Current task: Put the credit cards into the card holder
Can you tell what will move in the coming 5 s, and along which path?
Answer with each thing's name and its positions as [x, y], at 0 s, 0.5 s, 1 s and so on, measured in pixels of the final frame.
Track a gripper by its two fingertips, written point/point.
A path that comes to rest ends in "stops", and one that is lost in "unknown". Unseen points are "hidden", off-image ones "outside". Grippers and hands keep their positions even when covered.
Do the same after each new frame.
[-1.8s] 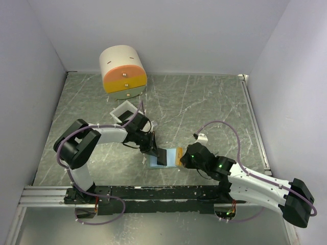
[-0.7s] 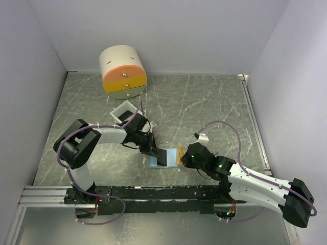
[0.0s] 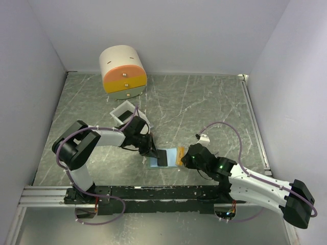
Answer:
light blue card holder: [164, 158] [164, 158] [165, 158] [166, 158] [167, 158] [168, 158] [168, 158] [169, 158] [170, 157] stops
black credit card: [162, 158] [162, 157] [163, 157] [164, 157] [165, 157] [165, 157] [166, 158] [167, 157] [168, 156] stops
orange credit card: [180, 156] [180, 156] [180, 156] [182, 155] [182, 155] [182, 155] [183, 155] [187, 156] hidden hidden hidden
robot's left gripper: [159, 157]/[159, 157] [159, 156]/[159, 156] [161, 157]/[161, 157] [161, 157]/[161, 157] [163, 157]/[163, 157] [163, 158]/[163, 158] [164, 157]/[164, 157] [165, 157]/[165, 157] [166, 155]/[166, 155] stops
robot's right gripper: [182, 159]/[183, 159] [182, 159]/[183, 159] [182, 160]/[182, 160] [184, 158]/[185, 158] [185, 158]/[185, 158] [184, 158]/[185, 158] [184, 158]/[185, 158] [188, 153]/[189, 154] [190, 157]/[191, 157] stops

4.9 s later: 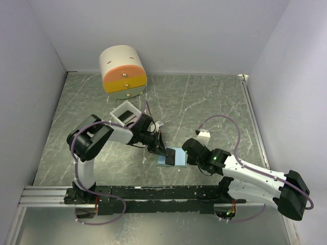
light blue card holder: [172, 157] [172, 157] [172, 157] [171, 156] [168, 154] [166, 152] [164, 152] [164, 152] [163, 152] [165, 152] [167, 153]
black credit card: [170, 156] [171, 155] [172, 156] [172, 155] [170, 153] [167, 151] [166, 151] [166, 151] [167, 151] [169, 151] [173, 152]
robot's left gripper: [168, 156]/[168, 156] [169, 155]/[169, 155] [170, 155]/[170, 155] [171, 155]/[172, 155] [166, 151]/[171, 150] [163, 149]/[170, 148] [161, 148]/[169, 148] [160, 148]/[167, 147] [162, 148]/[169, 147] [165, 149]/[171, 148] [169, 150]/[174, 149]

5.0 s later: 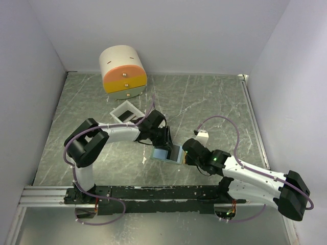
orange credit card: [186, 157] [186, 157] [183, 154] [175, 147] [170, 146] [171, 147] [172, 148] [172, 150] stops
robot's left gripper: [169, 150]/[174, 149] [171, 152]/[176, 151] [166, 147]/[172, 146] [152, 147]/[152, 147] [149, 153]/[149, 153] [154, 151]/[154, 151] [154, 154]/[154, 154] [154, 154]/[154, 154] [154, 154]/[154, 154] [154, 155]/[154, 155] [155, 157]/[155, 157]
robot's right gripper: [186, 157]/[187, 157] [186, 157]/[187, 157] [187, 155]/[188, 156] [177, 149]/[178, 149] [174, 147]/[175, 147] [174, 149]/[174, 150] [175, 151]/[175, 151] [176, 153]/[176, 153] [174, 154]/[174, 154] stops

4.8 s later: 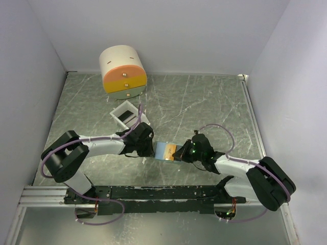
orange credit card: [170, 152] [170, 152] [170, 152] [169, 152] [168, 152] [165, 152] [164, 152] [162, 152] stops
robot's left gripper: [155, 156]/[155, 156] [155, 157]/[155, 157] [155, 157]/[155, 157] [155, 157]/[155, 157] [155, 157]/[155, 157] [155, 157]/[155, 157] [155, 157]/[155, 157] [153, 158]/[153, 158] [150, 154]/[156, 153] [150, 149]/[158, 148] [152, 149]/[160, 147]
robot's right gripper: [173, 155]/[174, 155] [174, 152]/[180, 155] [171, 152]/[176, 154] [167, 150]/[174, 153] [165, 149]/[173, 152] [162, 149]/[170, 152] [160, 149]/[168, 151] [160, 150]/[167, 151] [170, 146]/[174, 146] [173, 149]/[176, 149] [173, 149]/[175, 149]

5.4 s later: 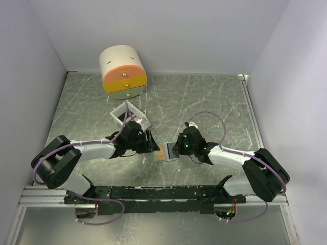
orange credit card: [160, 152] [160, 152] [163, 152] [165, 151] [168, 151] hidden hidden hidden hidden hidden hidden
robot's left gripper: [152, 150]/[159, 148] [152, 151]/[159, 149] [156, 151]/[162, 149] [159, 147]/[165, 146] [162, 145]/[168, 143] [165, 143]/[171, 142] [167, 142]/[172, 141] [169, 142]/[174, 140] [160, 129]/[167, 129] [128, 118]/[137, 120] [127, 116]/[137, 124]
robot's right gripper: [173, 149]/[176, 149] [173, 149]/[175, 149] [172, 149]/[175, 150] [172, 149]/[174, 150] [172, 149]/[175, 150] [172, 151]/[176, 151] [177, 148]/[182, 149] [180, 146]/[186, 147] [175, 145]/[189, 147] [173, 142]/[189, 144] [172, 142]/[187, 143]

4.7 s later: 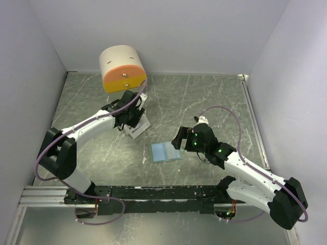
robot's left gripper: [126, 117]/[135, 122] [129, 117]/[137, 125] [126, 114]/[134, 121] [122, 110]/[128, 116] [120, 108]/[126, 114] [120, 109]/[125, 114] [119, 109]/[123, 113] [119, 109]/[123, 112] stops

